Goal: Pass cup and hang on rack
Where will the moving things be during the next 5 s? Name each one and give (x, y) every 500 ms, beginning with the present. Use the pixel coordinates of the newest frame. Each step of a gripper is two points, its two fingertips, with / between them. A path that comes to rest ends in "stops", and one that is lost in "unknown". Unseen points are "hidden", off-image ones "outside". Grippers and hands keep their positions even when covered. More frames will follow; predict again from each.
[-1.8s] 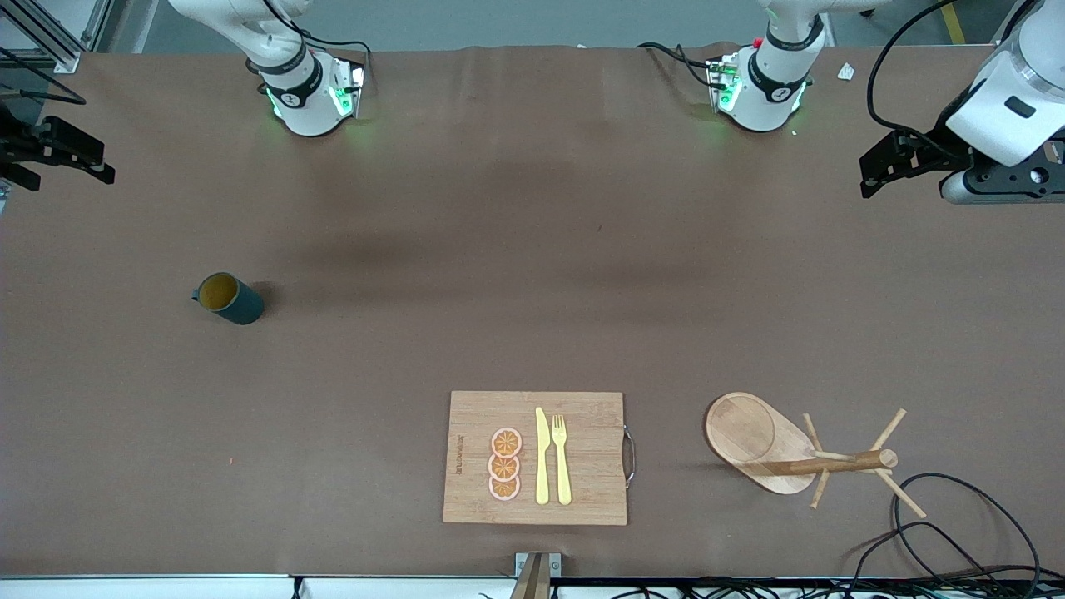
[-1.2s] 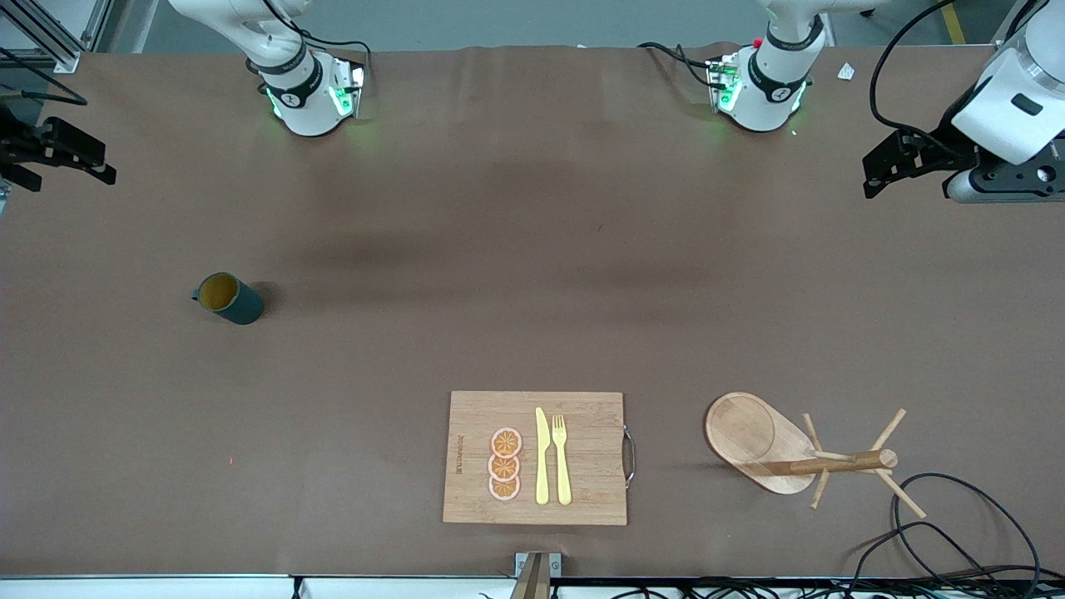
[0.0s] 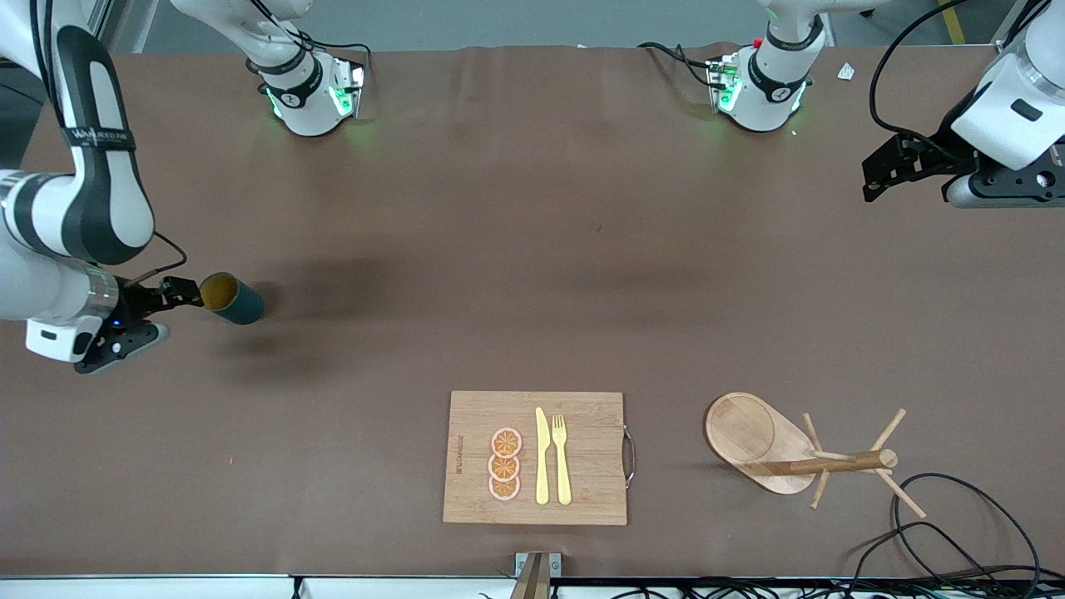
dark teal cup: (230, 298) (231, 298) (232, 299) (233, 299) (272, 295) (337, 287) (402, 281) (468, 279) (533, 276) (538, 275) (545, 275)
robot's right gripper: (149, 325)/(196, 302) (171, 336)/(208, 307) (188, 331)/(221, 300) (204, 323)/(221, 305) (219, 313)/(221, 311) (291, 300)/(292, 299) (411, 276)/(413, 276) (486, 269)/(488, 269) (517, 276)/(519, 276) (519, 281)/(521, 281) (527, 279)/(529, 279)

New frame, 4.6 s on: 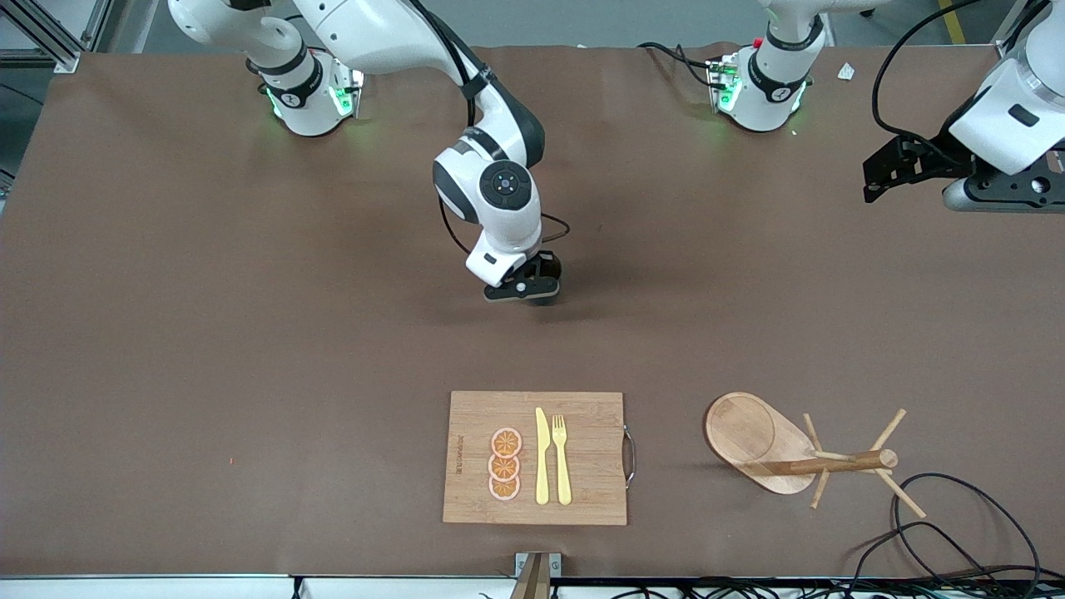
robot's left gripper: (869, 197)/(941, 199) (867, 198)/(939, 200) (867, 202)/(938, 204) (817, 194)/(888, 198) (697, 200)/(763, 195) (593, 203)/(651, 189) (530, 221)/(579, 201) (503, 228)/(545, 205) (500, 247)/(537, 225) (504, 256)/(540, 236) (509, 264)/(544, 247)
robot's right gripper: (520, 281)/(522, 281) (527, 278)/(529, 278) (515, 282)/(545, 276) (478, 277)/(526, 267) (323, 290)/(378, 286) (145, 311)/(205, 301) (79, 301)/(143, 295) (64, 301)/(130, 296) (59, 302)/(126, 297) (54, 289)/(122, 284) (39, 257)/(106, 253)

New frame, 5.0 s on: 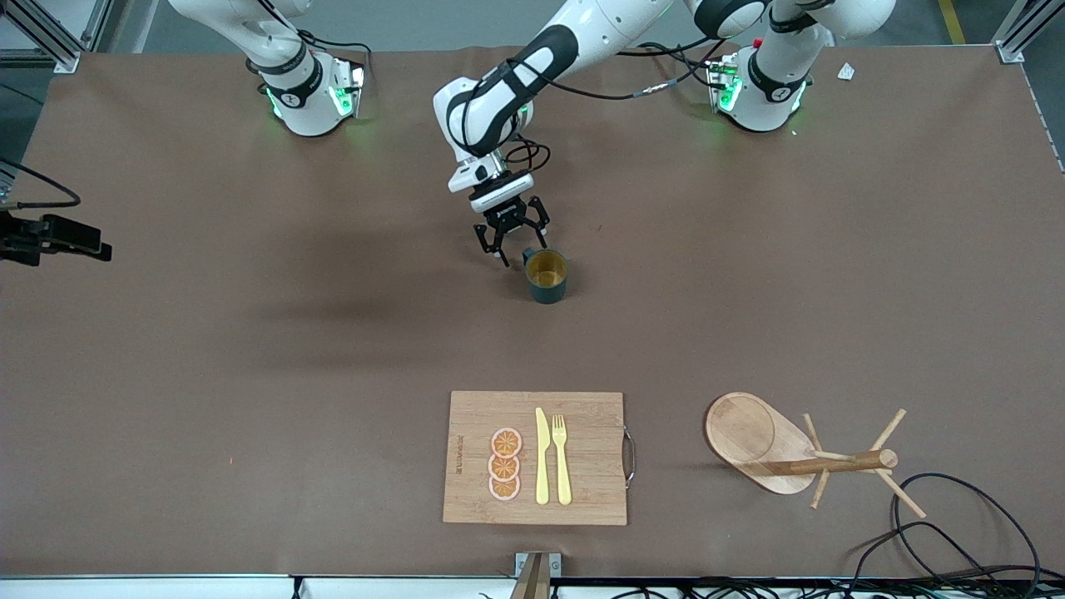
dark teal cup: (546, 275) (546, 276) (546, 278) (545, 280) (545, 283) (543, 286) (545, 291) (566, 299) (614, 319) (669, 348) (715, 374)
robot's left gripper: (509, 264)/(543, 246) (517, 268)/(550, 250) (514, 276)/(545, 259) (516, 278)/(546, 260) (524, 276)/(541, 266) (527, 275)/(536, 270) (524, 279)/(532, 275) (537, 288)/(546, 281) (581, 298)/(591, 291) (642, 322)/(653, 315) (699, 356)/(711, 349)
robot's right gripper: (39, 259)/(106, 254) (32, 216)/(99, 211) (24, 198)/(93, 195) (18, 182)/(88, 178) stops

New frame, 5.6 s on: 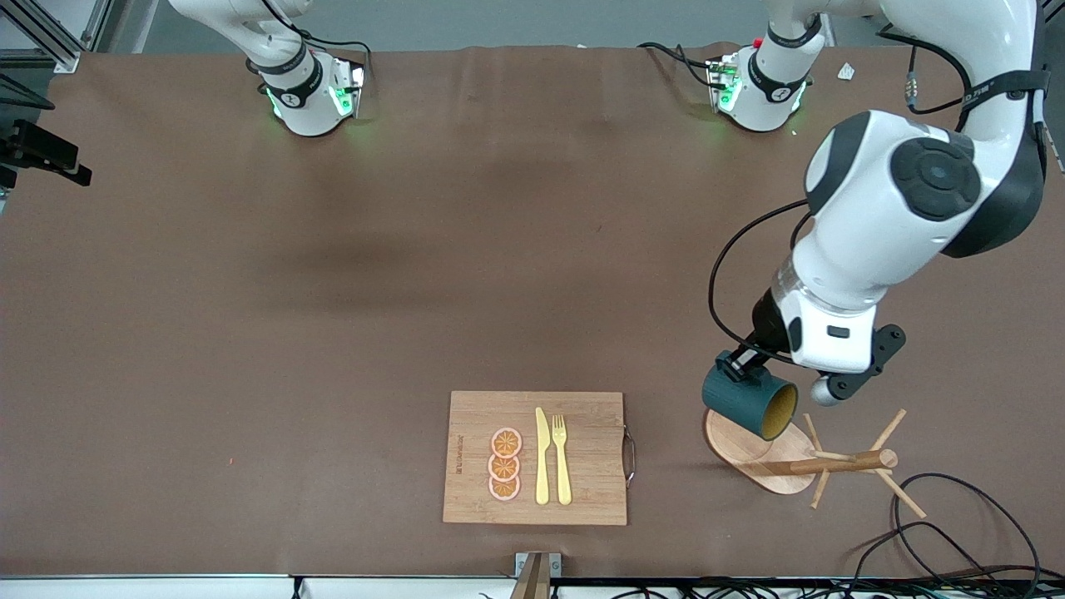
dark teal cup: (749, 398) (765, 419) (799, 437) (792, 439) (783, 440) (781, 443) (790, 448) (800, 452) (805, 454) stops
robot's left gripper: (731, 375)/(741, 367) (759, 403)/(764, 393) (798, 420)/(799, 409) (787, 424)/(788, 414) (781, 424)/(781, 413) (795, 433)/(793, 422) (802, 438)/(799, 427) (813, 442)/(810, 431) (822, 445)/(819, 434) stops

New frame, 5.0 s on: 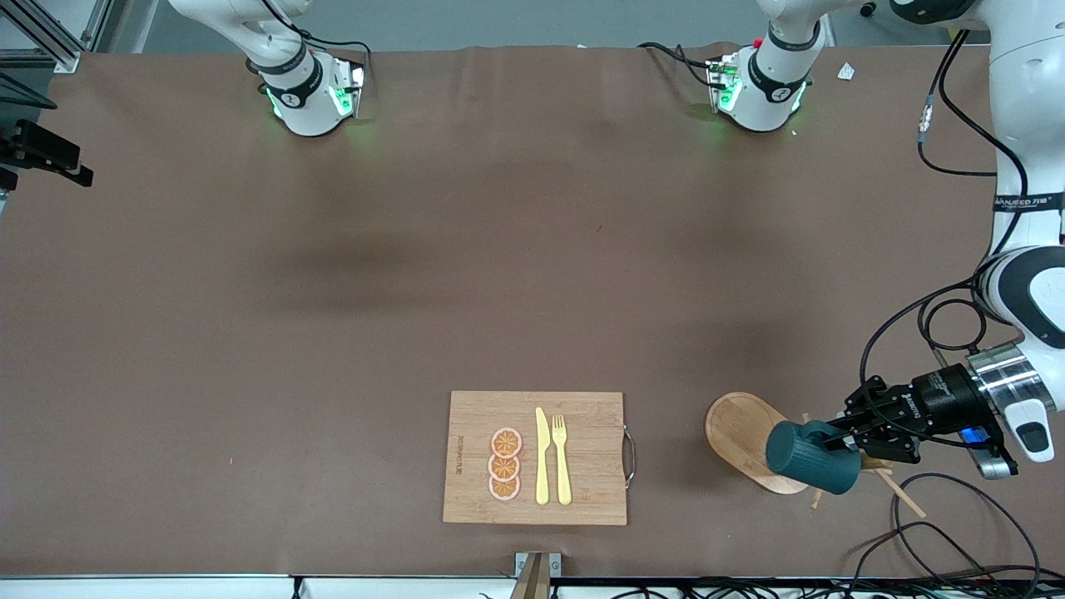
robot's left gripper: (827, 445)/(824, 434) (835, 444)/(832, 433) (832, 445)/(828, 434) (832, 446)/(827, 432) (839, 459)/(825, 415) (817, 436)/(818, 398) (785, 411)/(813, 384) (779, 364)/(833, 351) (862, 303)/(930, 294) (864, 257)/(937, 252) (873, 193)/(944, 189)

